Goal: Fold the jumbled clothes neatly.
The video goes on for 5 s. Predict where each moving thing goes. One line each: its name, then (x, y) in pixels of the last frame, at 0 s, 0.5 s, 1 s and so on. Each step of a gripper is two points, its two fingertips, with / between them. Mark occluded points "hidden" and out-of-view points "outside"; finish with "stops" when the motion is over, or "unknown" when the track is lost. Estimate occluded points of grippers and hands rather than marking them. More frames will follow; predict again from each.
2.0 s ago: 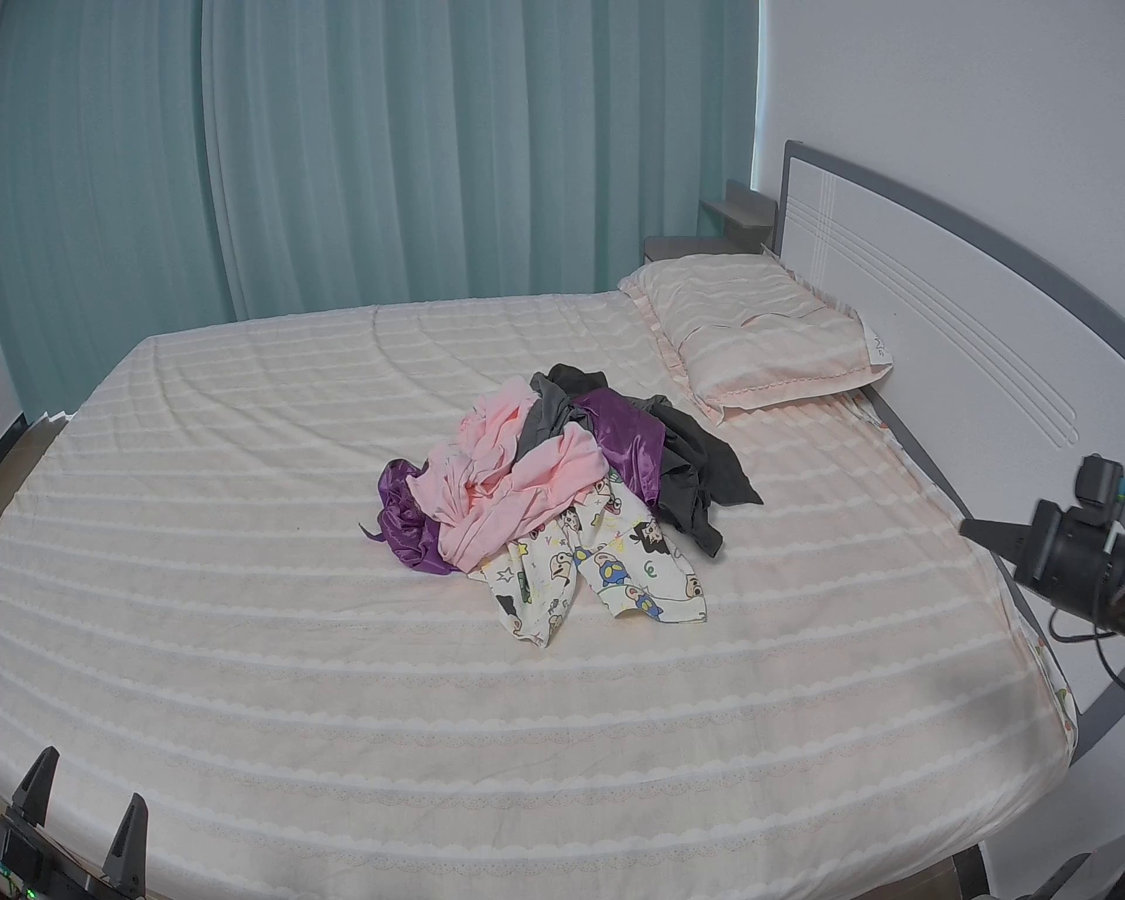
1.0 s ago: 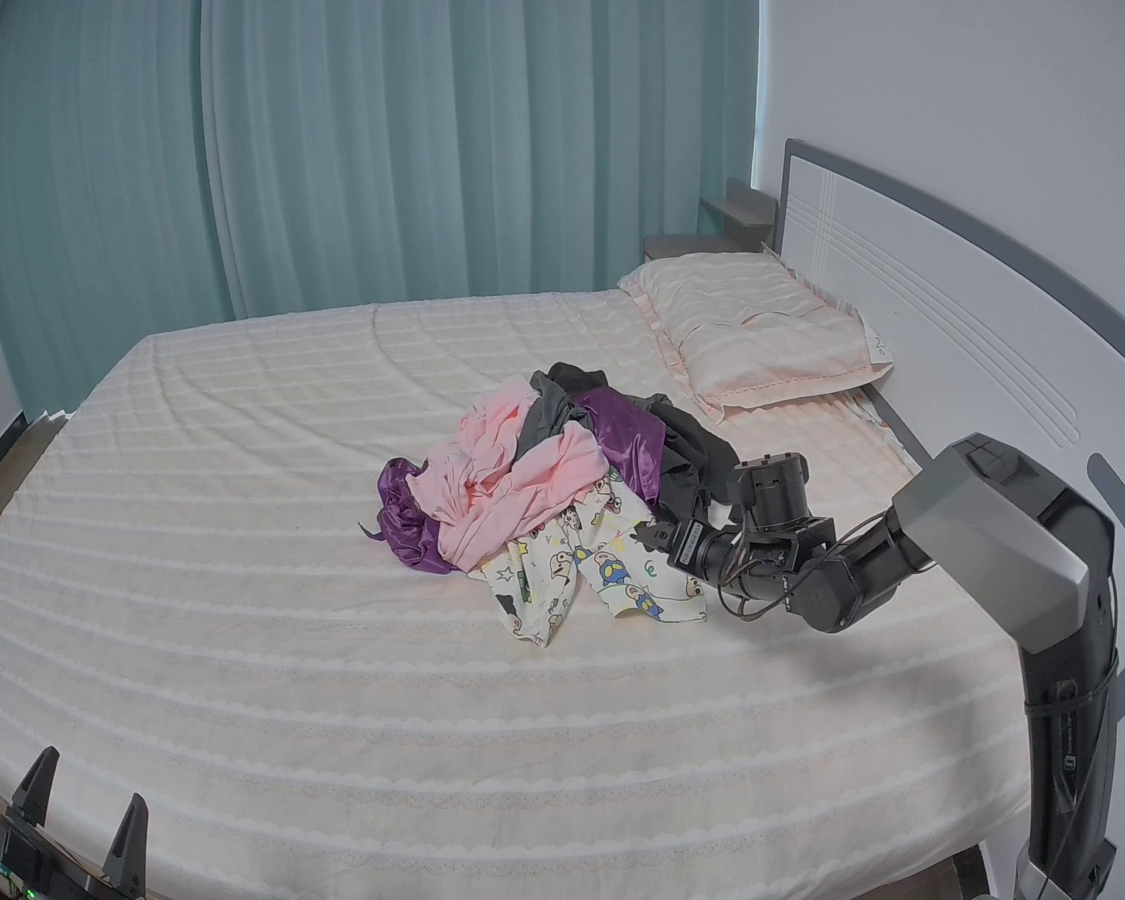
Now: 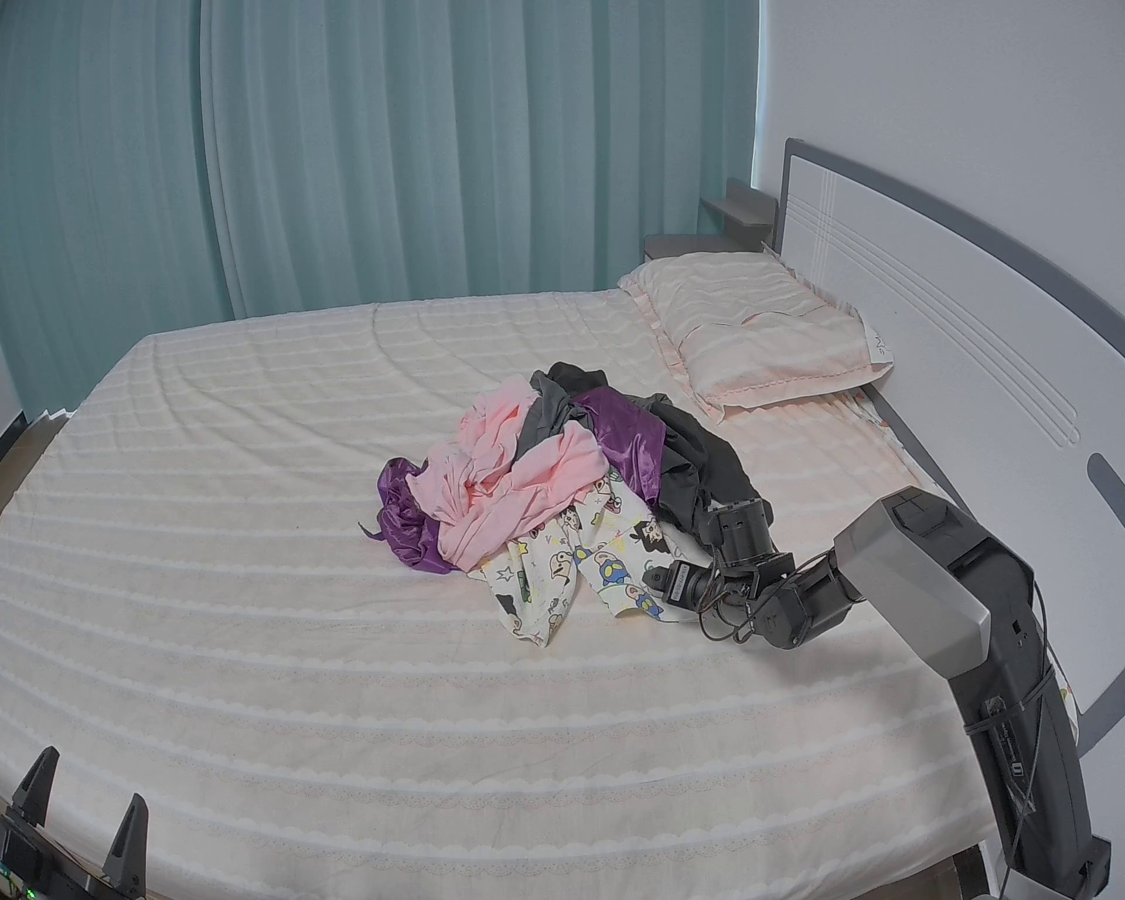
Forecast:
white cartoon-print pajama shirt: (585, 552) (585, 552) (585, 552) (593, 561) (603, 573) (610, 599) (617, 624) (620, 622) (621, 613) (618, 599) (617, 591)
robot's left gripper: (56, 750)/(137, 795) (56, 750)/(137, 795) (56, 750)/(137, 795) (56, 750)/(137, 795) (56, 750)/(137, 795) (58, 748)/(142, 800) (58, 657)/(134, 733) (213, 611)/(296, 659) (395, 632)/(487, 655) (496, 623)/(592, 616) (459, 688)/(554, 697)
robot's right gripper: (651, 575)/(713, 595) (608, 579)/(674, 597) (636, 590)/(639, 591) (656, 622)/(660, 623) (678, 689)/(682, 689) (723, 754)/(726, 753) (740, 729)/(743, 727) (743, 685)/(746, 684) (744, 592)/(747, 592) (704, 498)/(706, 499) (708, 490)/(711, 491)

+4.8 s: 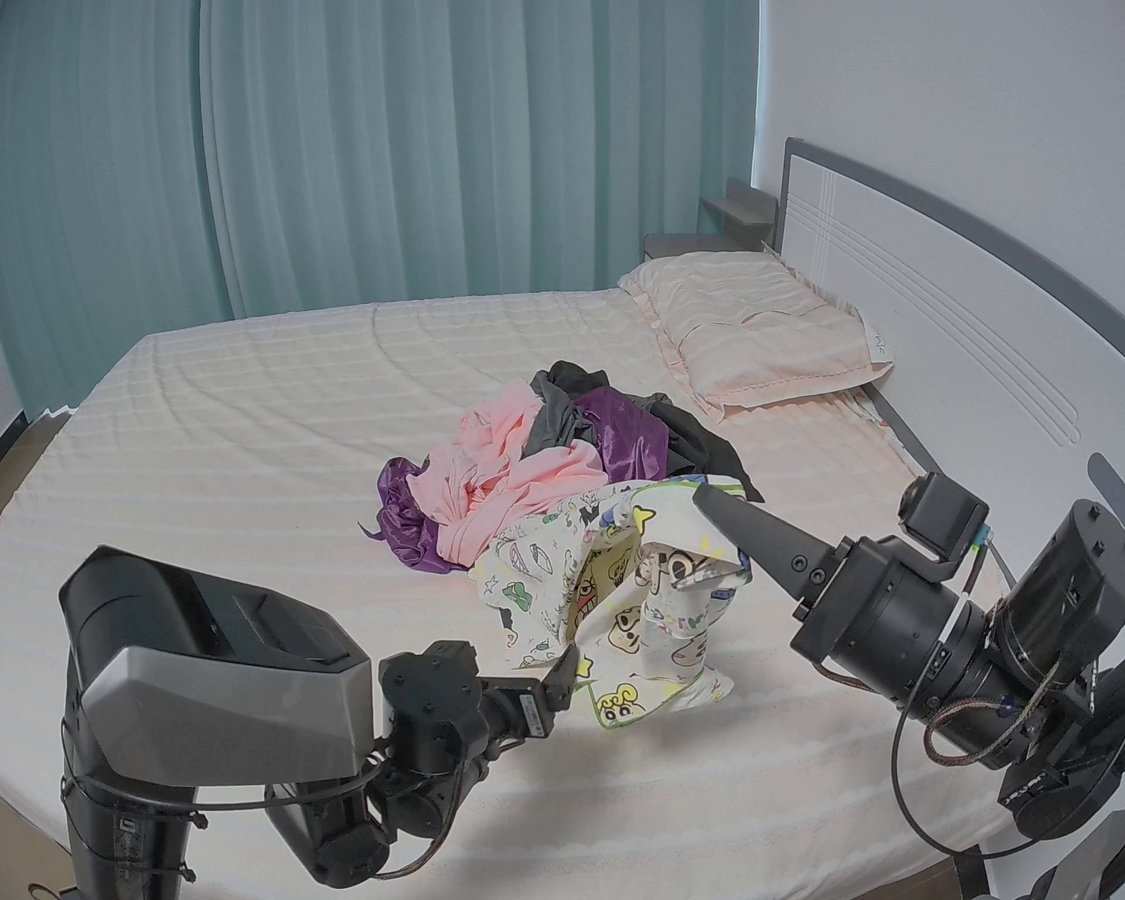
white cartoon-print pajama shirt: (615, 591) (621, 592) (622, 594) (624, 592) (625, 592) (626, 592) (633, 586) (645, 575) (654, 570) (656, 587) (643, 586)
robot's left gripper: (471, 653)/(565, 652) (459, 651)/(553, 655) (485, 582)/(576, 573) (508, 595)/(601, 589) (504, 578)/(598, 569) (518, 617)/(614, 623) (504, 554)/(599, 550) (496, 585)/(583, 581) (480, 610)/(563, 606) (497, 616)/(500, 616) (453, 512)/(457, 511)
robot's right gripper: (704, 494)/(707, 495) (714, 493)/(716, 494) (716, 495)/(719, 496) (721, 489)/(724, 490) (726, 488)/(729, 489) (723, 491)/(726, 492) (727, 481)/(730, 483) (750, 418)/(752, 420) (755, 378)/(756, 381) (779, 403)/(780, 406) (752, 392)/(754, 395)

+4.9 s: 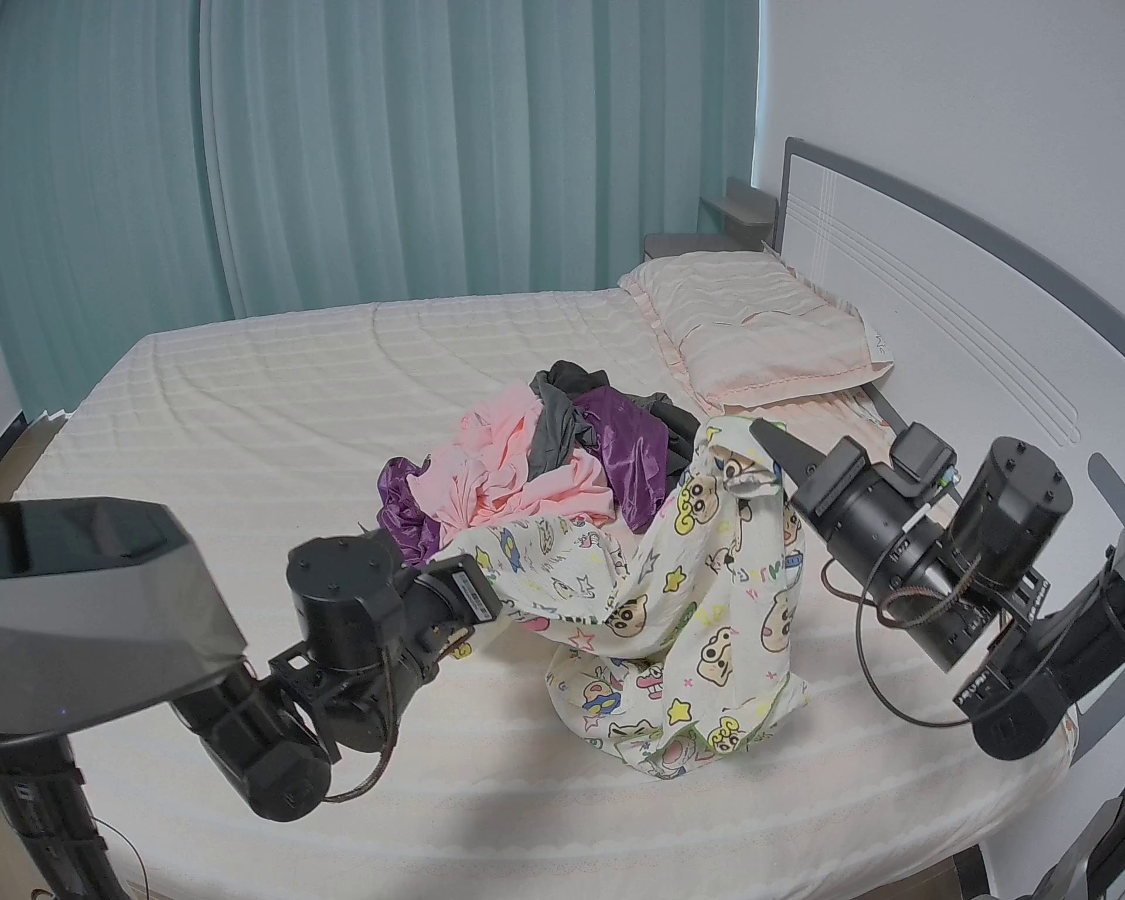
white cartoon-print pajama shirt: (647, 601) (628, 525) (614, 600) (608, 666) (611, 655) (615, 642) (624, 638) (633, 635) (641, 637) (648, 640) (654, 643)
robot's left gripper: (458, 538)/(462, 536) (449, 386)/(454, 383) (455, 495)/(459, 492) (467, 547)/(471, 545) (466, 562)/(470, 560) (462, 564)/(466, 561) (453, 558)/(456, 555) stops
robot's right gripper: (757, 421)/(759, 424) (739, 246)/(741, 251) (717, 458)/(719, 462) (726, 514)/(729, 517) (743, 521)/(745, 524) (744, 518)/(746, 521) (756, 507)/(758, 510) (759, 504)/(761, 507) (763, 498)/(765, 502) (767, 492)/(769, 495) (769, 484)/(771, 487)

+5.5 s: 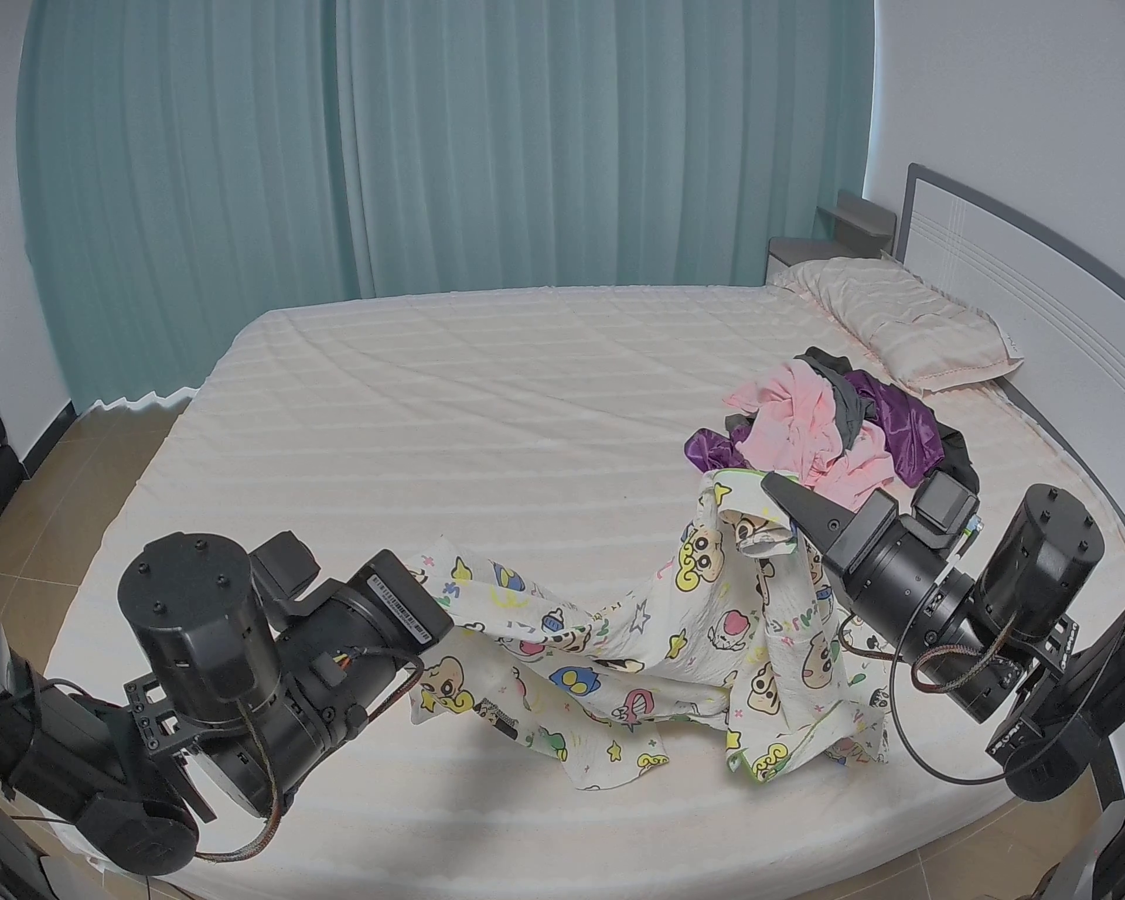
white cartoon-print pajama shirt: (659, 645) (662, 646) (663, 645) (657, 637) (654, 615) (671, 567) (712, 512) (657, 533) (618, 571) (605, 609) (593, 646)
robot's left gripper: (447, 552)/(451, 549) (448, 554)/(452, 551) (449, 555)/(453, 552) (453, 569)/(457, 567) (421, 545)/(425, 543) (316, 481)/(320, 479) (247, 414)/(250, 411) (303, 434)/(307, 432) (373, 416)/(376, 413) (410, 462)/(413, 460) (412, 501)/(414, 499)
robot's right gripper: (770, 481)/(772, 484) (774, 478)/(775, 481) (774, 476)/(776, 480) (784, 475)/(786, 478) (848, 435)/(849, 439) (1014, 332)/(1012, 337) (1119, 150)/(1116, 156) (937, 223)/(937, 228) (815, 297)/(817, 301) (771, 372)/(774, 375) (751, 417)/(753, 419)

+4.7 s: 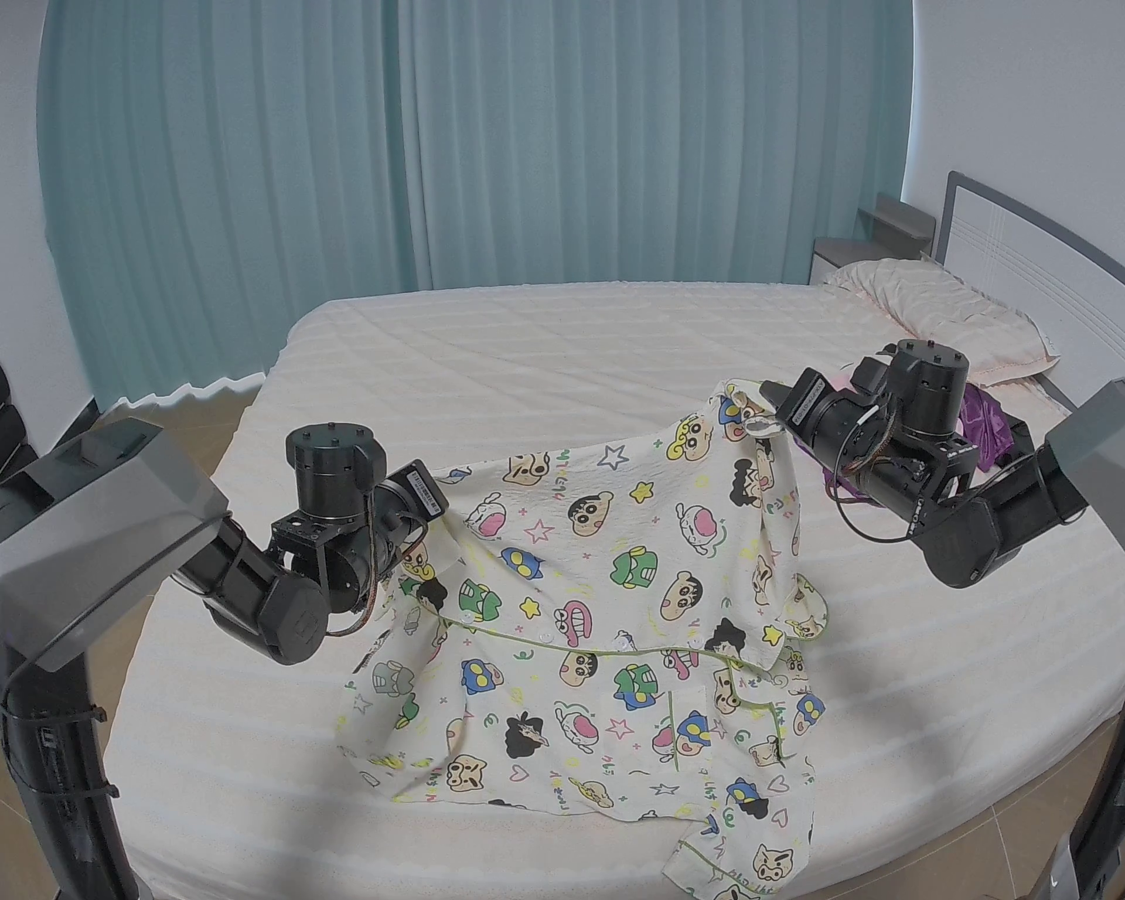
white cartoon-print pajama shirt: (601, 624) (590, 658) (585, 682) (582, 696) stops
robot's left gripper: (410, 482)/(413, 480) (414, 515)/(417, 514) (399, 536)/(421, 524) (326, 534)/(382, 495) (288, 542)/(341, 499) (296, 609)/(340, 545) (319, 649)/(358, 576) (321, 659)/(360, 588) (328, 666)/(367, 596) (330, 670)/(370, 602) (332, 675)/(371, 607)
robot's right gripper: (764, 391)/(766, 394) (742, 434)/(745, 436) (712, 448)/(730, 462) (705, 409)/(745, 460) (764, 502)/(813, 542) (821, 621)/(877, 628) (793, 706)/(852, 687) (747, 633)/(809, 618) (712, 581)/(775, 572) (708, 596)/(772, 590) (746, 632)/(803, 625)

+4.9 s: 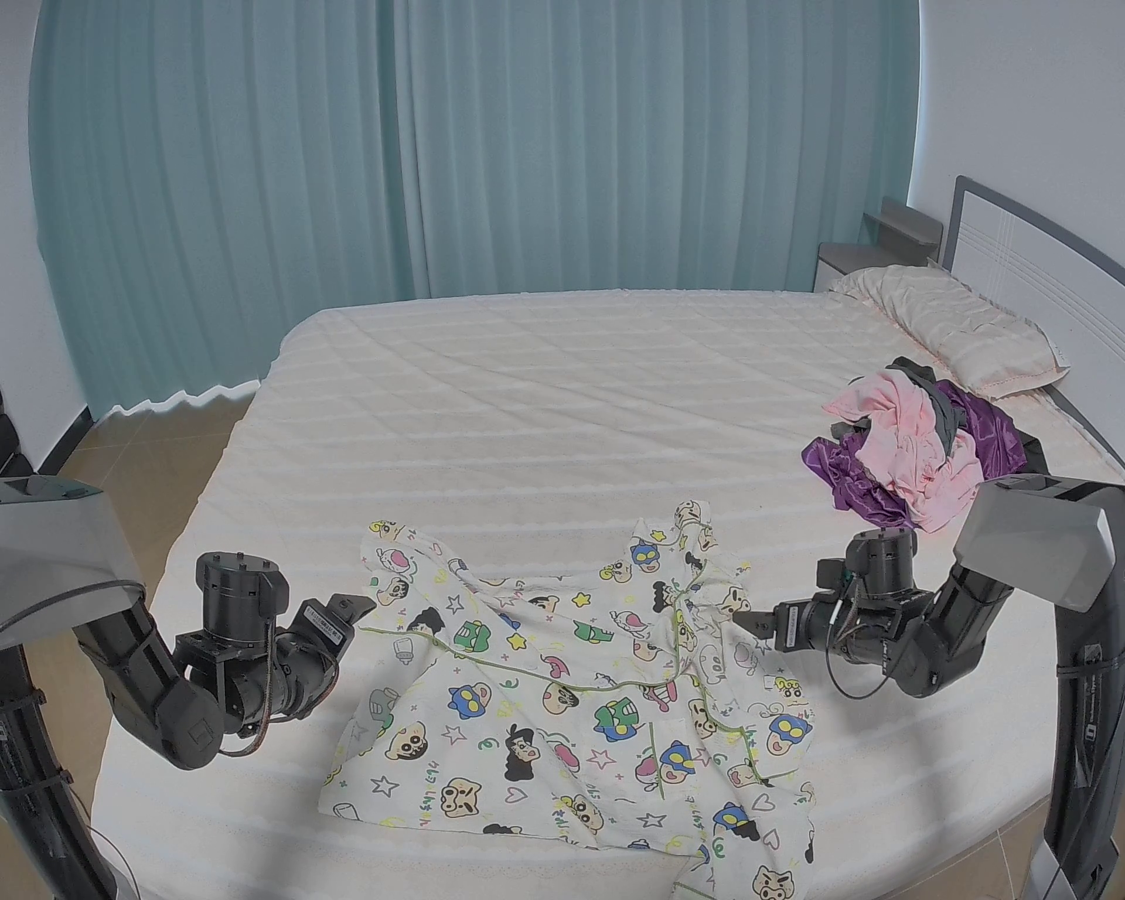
white cartoon-print pajama shirt: (578, 696) (578, 696) (578, 696) (579, 696) (586, 697) (604, 701) (618, 699) (633, 688) (640, 686) (640, 686) (640, 653)
robot's left gripper: (331, 674)/(371, 606) (345, 688)/(384, 621) (346, 693)/(386, 625) (347, 694)/(387, 627) (350, 701)/(392, 634) (351, 711)/(393, 645) (354, 724)/(399, 661) (357, 736)/(404, 675) (362, 751)/(415, 695) (367, 760)/(421, 706) (376, 783)/(438, 735)
robot's right gripper: (738, 616)/(799, 609) (746, 675)/(798, 671) (736, 674)/(787, 675) (758, 664)/(760, 664) (811, 651)/(813, 652) (877, 655)/(879, 655) (892, 638)/(894, 639) (904, 609)/(906, 610) (883, 598)/(923, 610) (894, 617)/(942, 653) (861, 689)/(913, 726)

